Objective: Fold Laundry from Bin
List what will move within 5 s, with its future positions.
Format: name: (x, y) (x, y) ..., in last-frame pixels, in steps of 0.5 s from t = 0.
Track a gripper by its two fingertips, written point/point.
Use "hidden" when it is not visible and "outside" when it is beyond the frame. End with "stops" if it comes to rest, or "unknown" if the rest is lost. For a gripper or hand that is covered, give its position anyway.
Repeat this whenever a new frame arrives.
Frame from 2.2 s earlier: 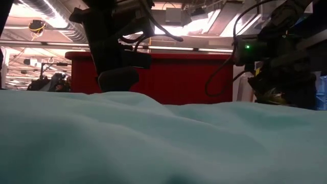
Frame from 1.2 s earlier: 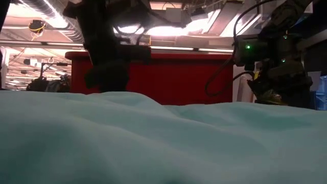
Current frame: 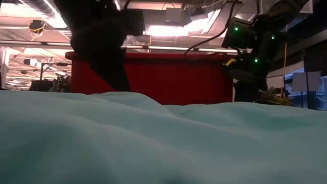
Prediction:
left gripper: (128, 101)/(131, 99) (102, 117)/(106, 115) (85, 123)/(90, 122) (90, 104)/(96, 103) (91, 104)/(97, 103) (86, 105)/(92, 103) (71, 104)/(79, 102) (75, 102)/(83, 100) (81, 99)/(89, 97) (83, 98)/(91, 97) (85, 98)/(93, 97)
right gripper: (241, 117)/(245, 116) (249, 122)/(253, 121) (253, 124)/(256, 123) (250, 101)/(253, 100) (267, 102)/(271, 101) (296, 119)/(301, 118) (314, 128)/(319, 127) (306, 114)/(311, 113) (321, 117)/(325, 115) outside outside

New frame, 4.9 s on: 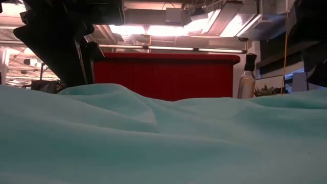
left gripper: (84, 98)/(92, 97) (86, 98)/(94, 97) (87, 98)/(95, 97) (87, 98)/(95, 97) (88, 98)/(96, 97) (89, 98)/(96, 97) (107, 91)/(113, 90) outside outside outside outside

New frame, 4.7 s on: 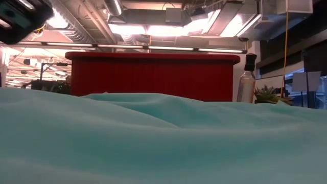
mint green drawstring shorts: (168, 136) (168, 136) (168, 136) (168, 136) (168, 136) (168, 137) (168, 131) (167, 98) (172, 75) (175, 67) (177, 73)

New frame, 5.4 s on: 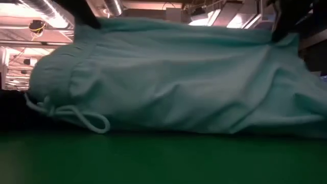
mint green drawstring shorts: (182, 81) (184, 96) (186, 104) (186, 107) stops
left gripper: (97, 29)/(100, 27) (107, 57)/(110, 55) (107, 78)/(111, 77) (106, 87)/(111, 85) (98, 91)/(104, 90) (92, 95)/(97, 94) (95, 94)/(99, 93) (107, 86)/(110, 85) (108, 71)/(113, 70) (117, 57)/(121, 55) (128, 62)/(132, 60)
right gripper: (273, 41)/(276, 42) (252, 74)/(255, 74) (247, 77)/(250, 78) (244, 78)/(247, 79) (250, 79)/(253, 80) (256, 80)/(260, 81) (256, 80)/(260, 81) (256, 80)/(260, 81) (261, 79)/(265, 80) (277, 77)/(281, 77) (293, 82)/(298, 82)

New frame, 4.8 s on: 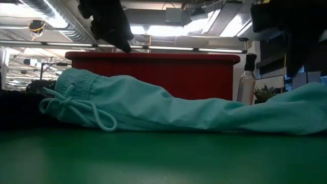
left gripper: (127, 53)/(130, 51) (129, 75)/(134, 73) (126, 102)/(130, 100) (118, 122)/(122, 120) stops
right gripper: (288, 77)/(292, 77) (302, 90)/(308, 90) (311, 98)/(318, 98) outside outside (277, 112)/(282, 112) (263, 119)/(267, 119) (265, 121)/(269, 121) (261, 117)/(265, 117) (261, 120)/(265, 120) (260, 120)/(264, 120)

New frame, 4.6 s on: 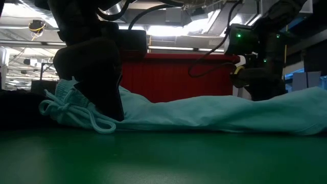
left gripper: (121, 122)/(124, 120) (121, 122)/(124, 120) (121, 122)/(124, 120) (121, 122)/(124, 120) (121, 122)/(124, 120) (121, 119)/(124, 117) (124, 109)/(128, 107) (128, 97)/(132, 95) (124, 91)/(129, 89) (109, 94)/(115, 91) (93, 97)/(102, 94)
right gripper: (261, 121)/(265, 121) (260, 119)/(264, 119) (259, 118)/(263, 118) (258, 117)/(262, 117) (258, 117)/(262, 117) (260, 121)/(264, 121) (265, 120)/(269, 120) (270, 119)/(274, 119) (268, 118)/(272, 118) (254, 116)/(258, 116) (240, 115)/(244, 115)

